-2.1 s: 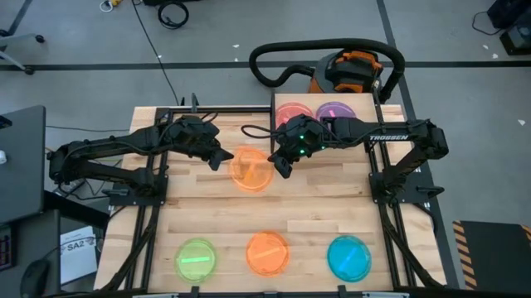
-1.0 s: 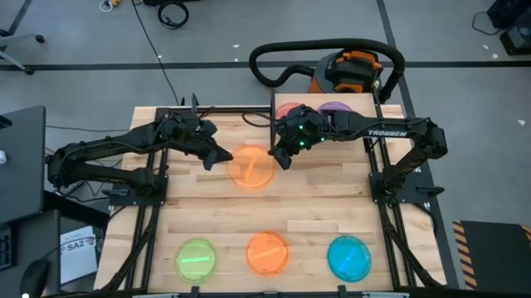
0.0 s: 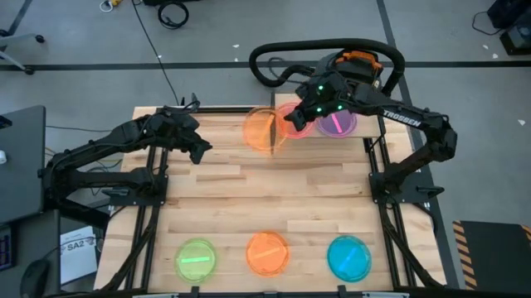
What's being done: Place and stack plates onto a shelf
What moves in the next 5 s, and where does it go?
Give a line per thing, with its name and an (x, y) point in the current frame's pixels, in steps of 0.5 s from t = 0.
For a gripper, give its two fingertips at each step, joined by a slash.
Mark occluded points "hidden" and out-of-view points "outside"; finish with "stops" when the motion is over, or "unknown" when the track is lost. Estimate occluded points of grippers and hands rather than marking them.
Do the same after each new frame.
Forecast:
translucent orange plate: (265, 129) (290, 113) (294, 113) (295, 117) (295, 117) (296, 118) stops
robot's left gripper: (209, 144)/(212, 147) (210, 144)/(212, 147) (209, 143)/(212, 146) (209, 143)/(212, 146) (209, 143)/(212, 146) (209, 143)/(212, 146) (209, 143)/(212, 146) (209, 143)/(212, 146) (209, 143)/(212, 146) (207, 152)/(210, 155) (200, 177)/(202, 181)
robot's right gripper: (284, 120)/(284, 119) (308, 104)/(308, 103) (311, 105)/(311, 105) (310, 109)/(310, 109) (313, 109)/(313, 109) (312, 110)/(313, 109) (311, 108)/(312, 108) (310, 108)/(313, 107) (309, 109)/(314, 107) (309, 113)/(314, 111) (303, 126)/(307, 123)

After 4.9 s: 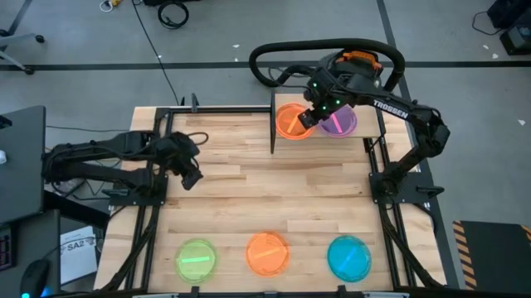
translucent green plate: (196, 261) (196, 261) (196, 261) (196, 261) (196, 261) (196, 261) (196, 261) (196, 261) (196, 261) (194, 266) (207, 257)
robot's left gripper: (201, 173)/(203, 176) (196, 193)/(198, 197) (192, 216)/(193, 221) (185, 232)/(185, 237) (185, 246)/(185, 249) (183, 244)/(184, 247) (180, 240)/(182, 248) (183, 240)/(186, 249) (184, 242)/(185, 247) (185, 245)/(185, 246) (197, 239)/(197, 239)
robot's right gripper: (304, 123)/(309, 120) (296, 144)/(300, 140) (293, 168)/(295, 162) (287, 178)/(289, 172) stops

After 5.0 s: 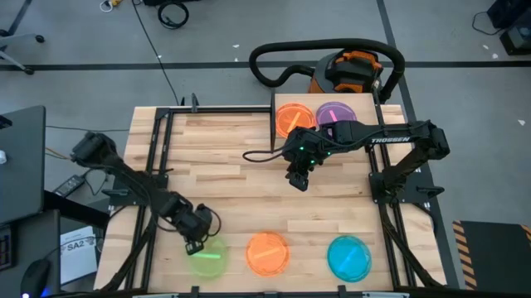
translucent green plate: (207, 257) (226, 233) (238, 208) (256, 186) (269, 176) (270, 174) (270, 174) (270, 174) (272, 173) (265, 190) (258, 208)
robot's left gripper: (197, 239)/(197, 239) (214, 216)/(214, 216) (222, 194)/(222, 194) (244, 173)/(244, 173) (253, 166)/(253, 167) (253, 166)/(253, 166) (253, 166)/(253, 166) (253, 166)/(253, 166) (254, 166)/(255, 167) (257, 167)/(258, 169) (254, 174)/(254, 175)
robot's right gripper: (286, 179)/(288, 173) (276, 176)/(278, 170) (270, 165)/(273, 159) (270, 160)/(273, 155) (270, 157)/(273, 152) (276, 160)/(279, 154) (278, 166)/(280, 160) stops

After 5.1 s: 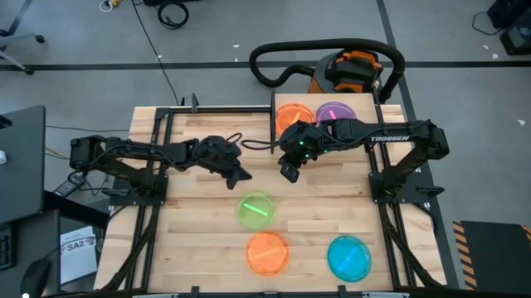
translucent green plate: (256, 211) (256, 211) (256, 211) (256, 211) (254, 213) (253, 214) (256, 212) (263, 204) (266, 202) (269, 201) (270, 199)
robot's left gripper: (252, 177)/(252, 177) (231, 187)/(234, 191) (234, 197)/(237, 201) (236, 199)/(239, 203) (237, 200)/(240, 202) (239, 201)/(239, 201) (242, 200)/(242, 200) (251, 189)/(251, 189) (255, 187)/(255, 187) stops
robot's right gripper: (279, 164)/(280, 162) (279, 169)/(280, 166) (290, 200)/(291, 198) (296, 209)/(297, 207) (294, 214)/(294, 213) (290, 209)/(291, 208) (283, 196)/(286, 194) (282, 189)/(285, 187) stops

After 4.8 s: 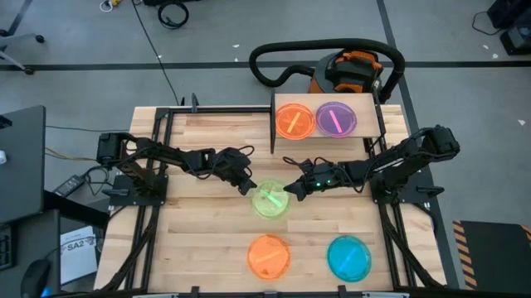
translucent green plate: (270, 199) (270, 199) (270, 198) (268, 196) (267, 194) (269, 198) (271, 203) (271, 203) (272, 183) (289, 151) (314, 122)
robot's left gripper: (257, 186)/(257, 186) (257, 185)/(258, 186) (257, 184)/(259, 186) (257, 177)/(258, 178) (257, 179)/(258, 180) (257, 179)/(258, 180) (256, 178)/(257, 179) (246, 175)/(247, 176) (232, 175)/(232, 178) stops
robot's right gripper: (283, 188)/(284, 188) (283, 188)/(284, 188) (283, 188)/(284, 188) (284, 187)/(284, 187) (282, 185)/(283, 185) (284, 186)/(284, 186) (285, 193)/(285, 193) (285, 193)/(285, 193) (286, 176)/(286, 176) (305, 140)/(305, 140) (327, 127)/(327, 127)

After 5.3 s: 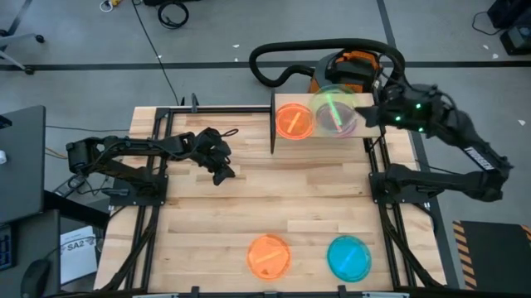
translucent green plate: (334, 108) (336, 105) (337, 111) (339, 113) (339, 114) (339, 115) (338, 117) stops
robot's left gripper: (234, 174)/(235, 176) (235, 173)/(235, 176) (235, 174)/(235, 176) (235, 174)/(235, 176) (235, 174)/(235, 176) (235, 174)/(235, 176) (235, 173)/(235, 176) (235, 174)/(235, 176) (235, 174)/(235, 176) (234, 174)/(235, 176) (236, 190)/(236, 192)
robot's right gripper: (352, 110)/(352, 110) (354, 102)/(354, 102) (357, 106)/(357, 105) (356, 106)/(356, 106) (356, 108)/(357, 108) (355, 110)/(355, 109) (354, 110)/(356, 110) (353, 110)/(358, 109) (352, 110)/(359, 109) (345, 115)/(352, 115) (335, 130)/(342, 128)

